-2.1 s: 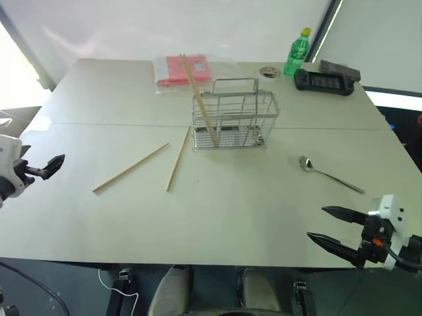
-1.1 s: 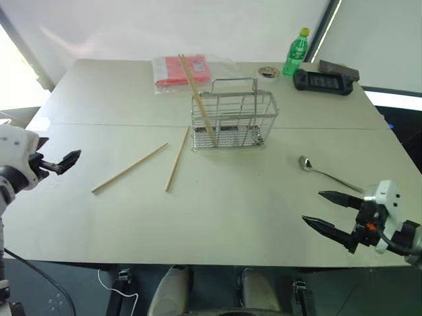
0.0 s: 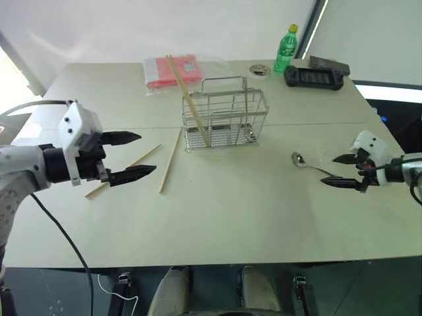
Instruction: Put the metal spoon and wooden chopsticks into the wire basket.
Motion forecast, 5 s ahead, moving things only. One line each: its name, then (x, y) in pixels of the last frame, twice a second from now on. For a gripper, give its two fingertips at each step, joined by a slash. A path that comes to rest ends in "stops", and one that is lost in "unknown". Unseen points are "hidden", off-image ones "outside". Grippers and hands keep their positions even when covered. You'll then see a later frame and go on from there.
metal spoon: (321, 171) (321, 171) (321, 171) (321, 171) (316, 171) (299, 161) (271, 101) (248, 62) (242, 83) (239, 102) (236, 108)
wooden chopstick: (124, 171) (124, 171) (124, 171) (124, 171) (124, 171) (124, 171) (121, 171) (118, 172) (115, 173) stops
left gripper: (142, 137)/(157, 167) (141, 135)/(158, 164) (140, 130)/(157, 159) (138, 125)/(156, 155) (137, 123)/(156, 152) (140, 124)/(158, 154) (142, 123)/(160, 153) (143, 120)/(161, 151) (139, 114)/(159, 146) (141, 113)/(160, 145) (132, 115)/(152, 144)
right gripper: (332, 161)/(320, 180) (318, 163)/(304, 179) (314, 164)/(301, 177) (312, 164)/(304, 173) (307, 164)/(305, 167) (291, 153)/(289, 155) (266, 91)/(264, 93) (247, 51)/(244, 52) (242, 69)/(239, 70) (256, 65)/(243, 69) (275, 76)/(256, 89)

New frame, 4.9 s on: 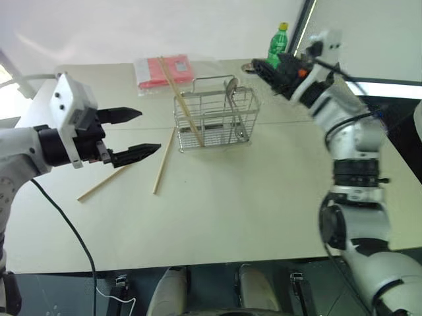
metal spoon: (237, 109) (235, 108) (248, 107) (246, 108) stops
wooden chopstick: (115, 173) (115, 173) (125, 168) (124, 168) (118, 165) (108, 97) (133, 45) (189, 57) (198, 85) (199, 93) (199, 93)
wooden chopstick: (164, 161) (164, 161) (173, 158) stops
left gripper: (142, 113)/(162, 145) (104, 119)/(126, 142) (127, 137)/(141, 157) (141, 144)/(152, 158) (139, 147)/(143, 151) (107, 66)/(110, 67) (116, 1)/(119, 0) (187, 3)/(191, 2) (187, 35)/(207, 37) (145, 47)/(174, 55) (139, 98)/(163, 110)
right gripper: (277, 53)/(252, 61) (271, 140)/(266, 167) (262, 156)/(255, 185) (267, 154)/(257, 183) (269, 150)/(259, 178) (269, 150)/(259, 177) (271, 149)/(260, 175) (277, 148)/(264, 172) (282, 143)/(268, 166) stops

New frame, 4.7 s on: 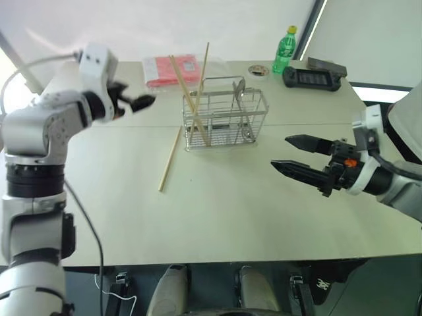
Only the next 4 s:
wooden chopstick: (171, 159) (171, 159) (171, 159) (167, 158) (136, 150) (115, 80) (152, 36) (191, 72) (200, 98)
left gripper: (128, 86)/(156, 98) (147, 106)/(168, 117) (165, 127)/(180, 136) (175, 139)/(180, 143) (144, 132)/(147, 134) (110, 51)/(114, 51) (140, 0)/(144, 0) (183, 14)/(199, 16) (164, 40)/(189, 56)
right gripper: (284, 139)/(270, 162) (281, 140)/(267, 163) (278, 142)/(264, 165) (277, 142)/(262, 165) (276, 139)/(262, 162) (277, 134)/(263, 157) (281, 135)/(267, 157) (286, 137)/(271, 159) (289, 136)/(273, 157)

